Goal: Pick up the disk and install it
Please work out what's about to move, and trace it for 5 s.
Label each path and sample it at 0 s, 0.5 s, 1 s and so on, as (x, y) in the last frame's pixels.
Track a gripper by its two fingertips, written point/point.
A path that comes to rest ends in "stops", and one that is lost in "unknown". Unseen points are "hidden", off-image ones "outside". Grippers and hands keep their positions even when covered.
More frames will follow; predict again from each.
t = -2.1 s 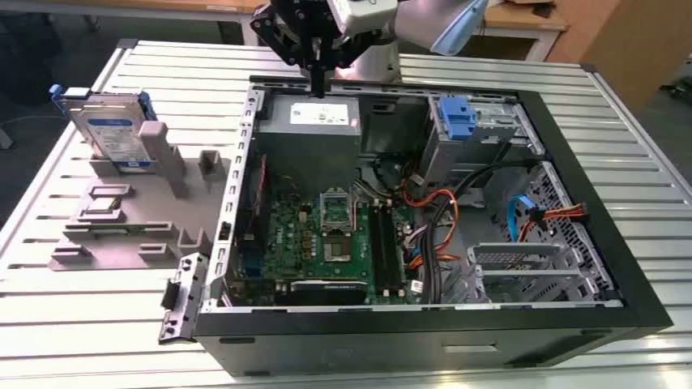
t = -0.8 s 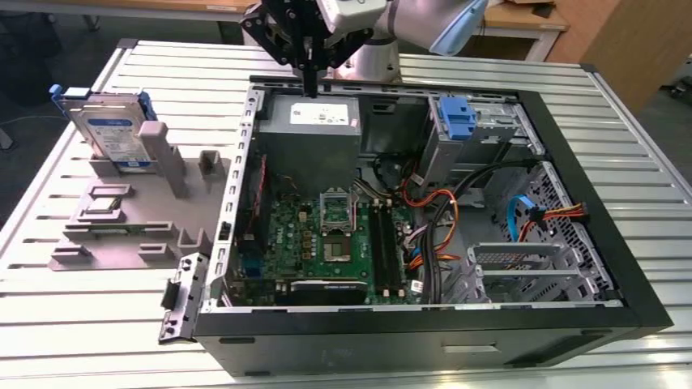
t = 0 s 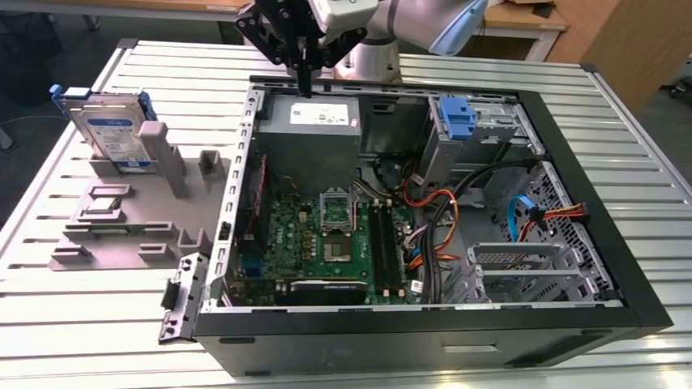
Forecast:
black robot gripper: (305, 97)/(305, 94) (302, 97)/(302, 93) (299, 96)/(300, 93) (296, 96)/(297, 93) (292, 96)/(293, 93) (289, 96)/(290, 93) (282, 96)/(283, 93) (281, 96)/(282, 93) stops

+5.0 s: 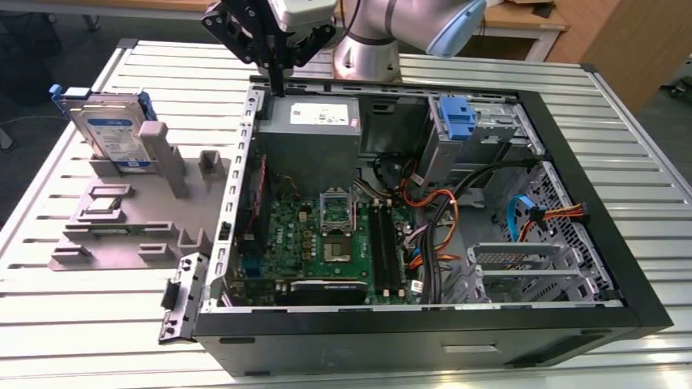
black robot gripper: (277, 96)/(278, 93) (277, 96)/(278, 93) (274, 96)/(275, 93) (268, 95)/(269, 92) (267, 95)/(268, 92) (267, 95)/(268, 92) (261, 92)/(262, 89) (255, 89)/(256, 86) (249, 86)/(250, 83) (243, 83)/(244, 80) (230, 83)/(231, 79)

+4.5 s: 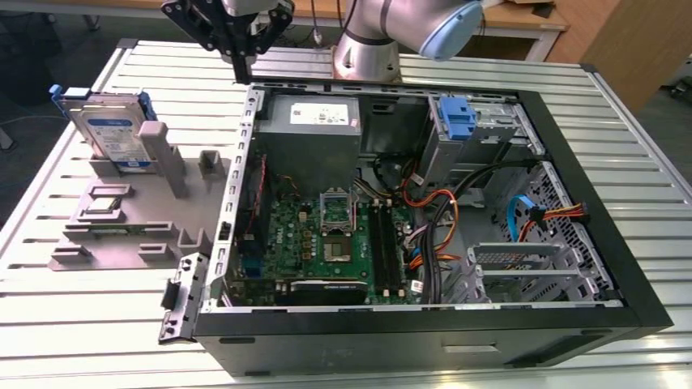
black robot gripper: (243, 83)/(244, 80) (230, 83)/(231, 79) (216, 82)/(217, 79) (209, 82)/(210, 79) (202, 82)/(204, 79) (199, 82)/(201, 79) (197, 82)/(199, 78) (195, 81)/(197, 78) stops

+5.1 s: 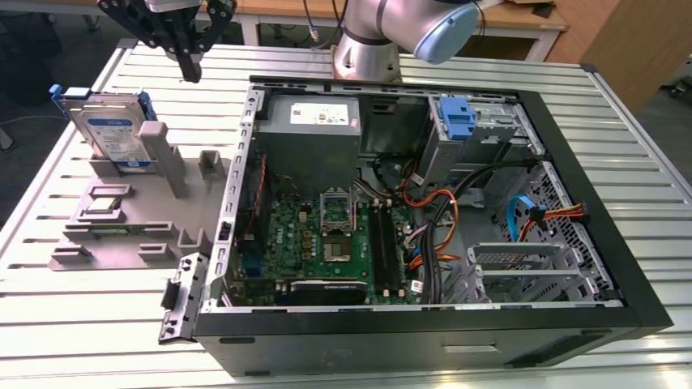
black robot gripper: (191, 81)/(194, 78) (190, 81)/(192, 78) (189, 81)/(191, 78) (188, 81)/(190, 78) (187, 81)/(189, 78) (178, 81)/(180, 77) (167, 80)/(169, 77) (154, 80)/(156, 77) (139, 80)/(141, 77) (126, 80)/(128, 77) (113, 80)/(115, 76)

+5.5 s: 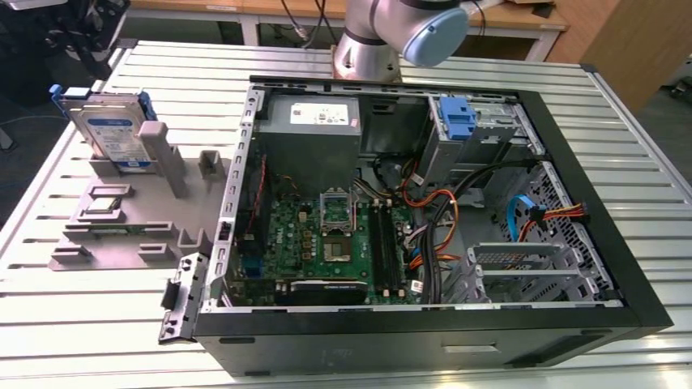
black robot gripper: (102, 79)/(104, 76) (91, 77)/(94, 74) (81, 75)/(83, 72) (76, 73)/(78, 70) stops

